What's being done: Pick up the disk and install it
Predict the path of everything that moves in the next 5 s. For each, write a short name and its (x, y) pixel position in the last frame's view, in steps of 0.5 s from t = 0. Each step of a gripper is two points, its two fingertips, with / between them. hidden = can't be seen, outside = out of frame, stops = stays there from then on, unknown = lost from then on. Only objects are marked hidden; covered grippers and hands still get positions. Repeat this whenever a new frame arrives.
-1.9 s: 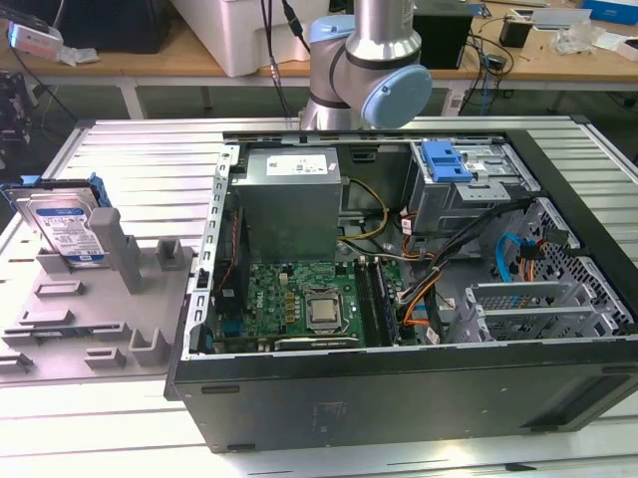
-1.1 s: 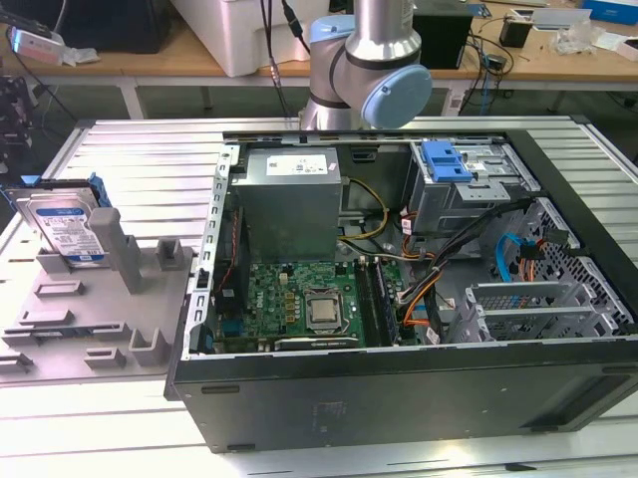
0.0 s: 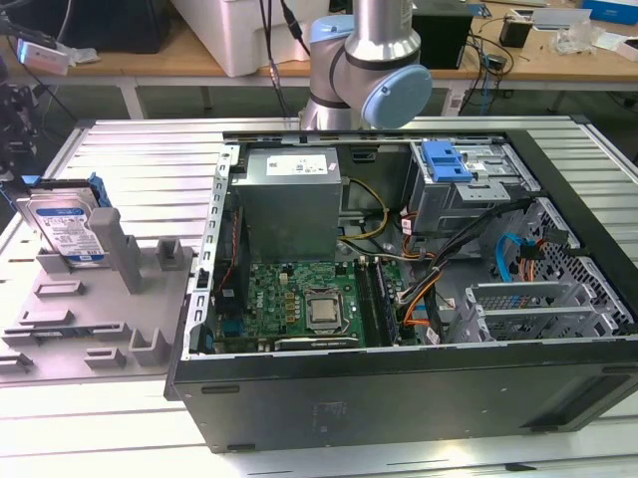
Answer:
gripper: (34, 183)/(22, 200) (36, 188)/(24, 205) (38, 190)/(26, 207) (39, 193)/(27, 210) (40, 195)/(29, 212) (41, 197)/(30, 214) (42, 199)/(31, 216) stops

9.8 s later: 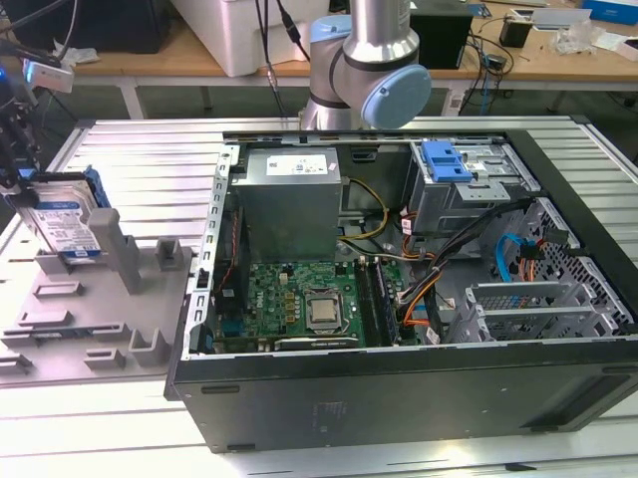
hard disk in blue caddy: (63, 218) (61, 215) (60, 213) (58, 210) (57, 207) (55, 203) (53, 200) (50, 195) (48, 190) (45, 184) (42, 177)
gripper: (38, 198)/(28, 212) (36, 196)/(26, 209) (34, 193)/(24, 207) (31, 190)/(21, 203) (29, 187)/(19, 200) (27, 182)/(17, 195) (26, 179)/(15, 192) (24, 174)/(13, 186) (21, 168)/(10, 180) (17, 161)/(5, 172) (13, 153)/(1, 165)

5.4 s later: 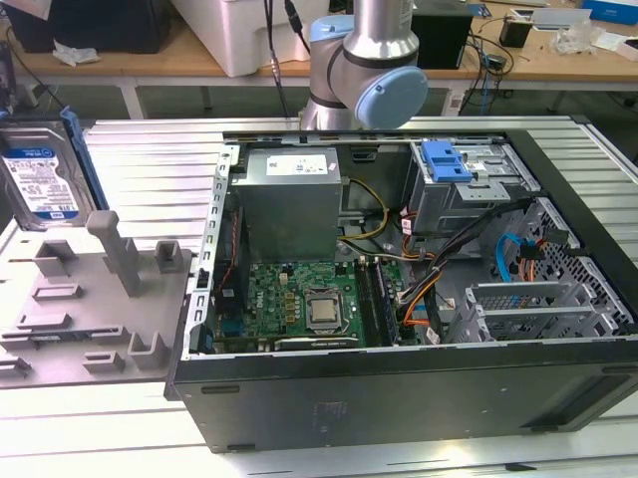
hard disk in blue caddy: (40, 172) (36, 163) (32, 154) (28, 145) (25, 139) (22, 133) (19, 127) (16, 117) (13, 108) (12, 99) (15, 95)
gripper: (9, 148)/outside (2, 136)/outside outside outside outside outside outside outside outside outside outside

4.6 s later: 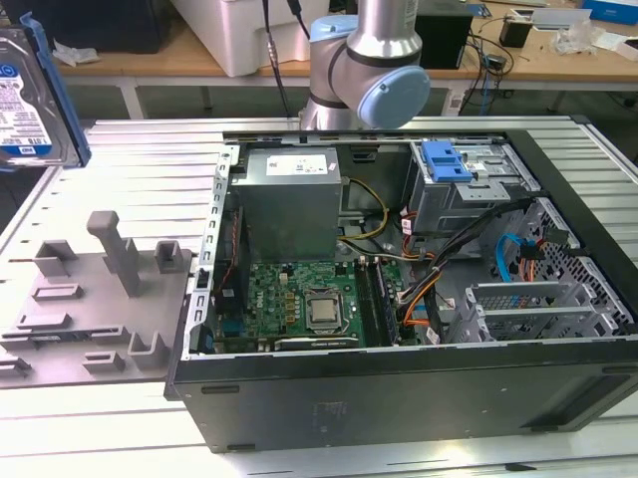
hard disk in blue caddy: (12, 98) (16, 94) (20, 91) (27, 90) (41, 93) (54, 96) (67, 99) (84, 103) (103, 108) (121, 112) (140, 116)
gripper: outside outside outside outside outside (12, 63)/outside (31, 66)/(17, 79) (49, 70)/(36, 83) (69, 74)/(57, 87) (84, 77)/(73, 91) (105, 81)/(95, 95)

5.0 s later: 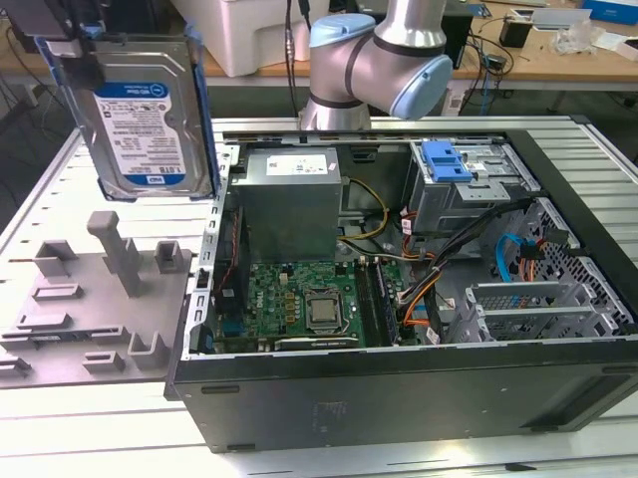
hard disk in blue caddy: (140, 116) (157, 121) (180, 126) (206, 132) (241, 139) (276, 145) (311, 152) (333, 155) (347, 157) (360, 158) (363, 158)
gripper: (105, 81)/(95, 95) (126, 85)/(116, 100) (152, 91)/(144, 106) (179, 96)/(173, 112) (212, 102)/(208, 119) (237, 106)/(234, 123) (280, 111)/(281, 130) (311, 115)/(314, 134) (326, 116)/(331, 135) stops

